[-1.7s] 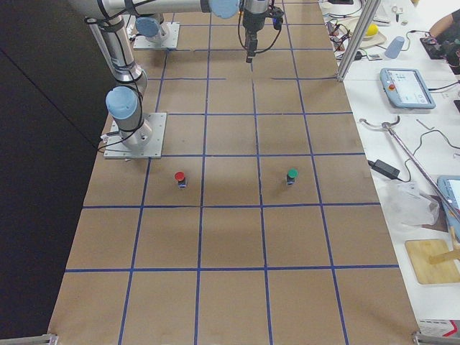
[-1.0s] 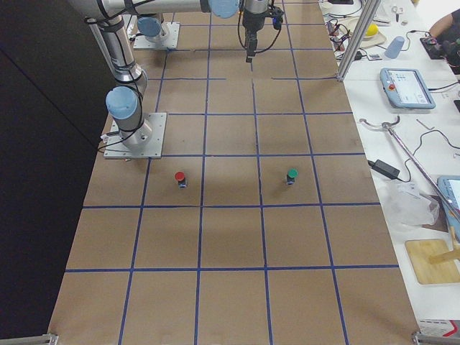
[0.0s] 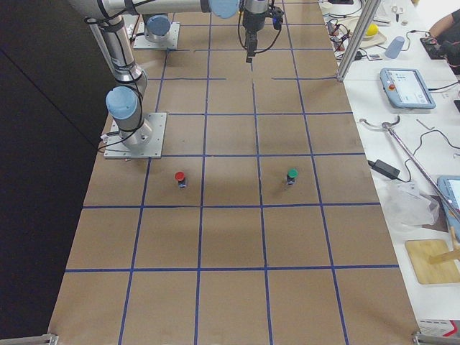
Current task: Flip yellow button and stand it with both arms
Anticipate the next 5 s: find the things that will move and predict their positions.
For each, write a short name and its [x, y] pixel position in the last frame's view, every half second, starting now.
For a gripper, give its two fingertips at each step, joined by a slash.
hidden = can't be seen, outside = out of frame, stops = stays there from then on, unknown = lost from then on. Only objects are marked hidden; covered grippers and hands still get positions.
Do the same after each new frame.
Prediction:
robot's left gripper: outside outside outside/[235, 2] [242, 1]/[236, 7] [244, 4]/[238, 9] [243, 6]/[240, 9] [247, 2]/[244, 5] [253, 8]/[251, 10] [253, 14]/[251, 15] [253, 14]/[252, 11] [248, 15]/[248, 9]
robot's right gripper: [247, 48]/[248, 63] [247, 48]/[248, 62] [247, 48]/[248, 63] [247, 48]/[248, 62] [247, 48]/[248, 63] [247, 48]/[248, 62] [247, 48]/[248, 62] [248, 48]/[249, 63] [253, 50]/[250, 68] [255, 54]/[246, 74] [257, 64]/[246, 84]

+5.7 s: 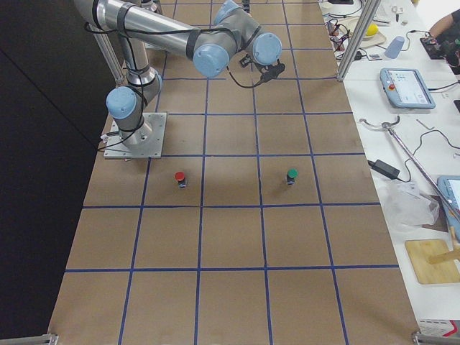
yellow push button: hidden hidden hidden hidden hidden hidden hidden hidden hidden [242, 70] [243, 85]
robot's left gripper: [246, 16]/[246, 8] [246, 15]/[247, 7] [246, 15]/[247, 6] [246, 14]/[246, 6] [246, 14]/[246, 6] [246, 14]/[246, 6] [246, 15]/[246, 5] [245, 18]/[246, 2] [246, 23]/[246, 13] [244, 19]/[245, 19] [241, 11]/[240, 18]
robot's right gripper: [265, 49]/[246, 62] [265, 19]/[247, 31] [262, 8]/[245, 19] [259, 10]/[243, 21] [257, 9]/[240, 20] [251, 14]/[242, 19] [251, 14]/[243, 19] [252, 18]/[244, 24] [247, 42]/[244, 50] [248, 57]/[248, 65] [247, 80]/[252, 86]

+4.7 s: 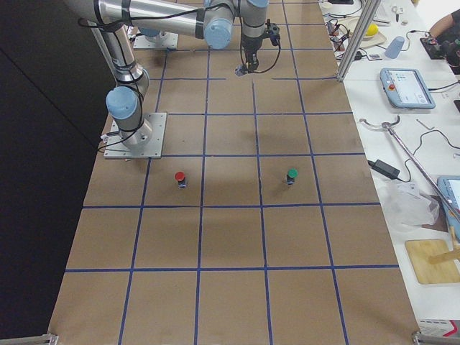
yellow push button: [242, 70] [244, 94] [240, 116] [235, 139] [231, 161] [231, 168] [231, 173] hidden hidden [228, 175] [228, 175]
robot's left gripper: [243, 16]/[243, 20] [241, 7]/[240, 16] outside/[248, 0] outside outside outside outside stops
robot's right gripper: [248, 64]/[250, 71] [247, 89]/[253, 94] [244, 120]/[252, 125] [235, 144]/[244, 147] [229, 154]/[239, 154] [228, 165]/[237, 163] [226, 172]/[237, 170] [220, 172]/[242, 172] [232, 150]/[255, 155] [245, 113]/[267, 121] [255, 85]/[275, 96]

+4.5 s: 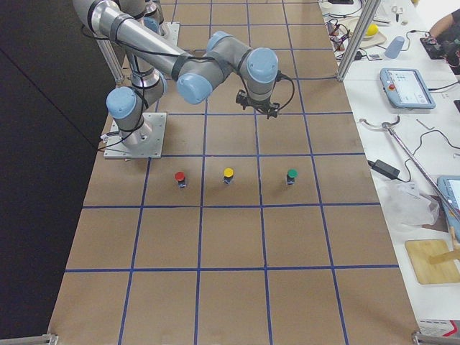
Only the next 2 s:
robot's right gripper: [245, 110]/[267, 118] [255, 84]/[276, 95] [257, 59]/[274, 73] [253, 43]/[266, 57] [254, 39]/[260, 52]

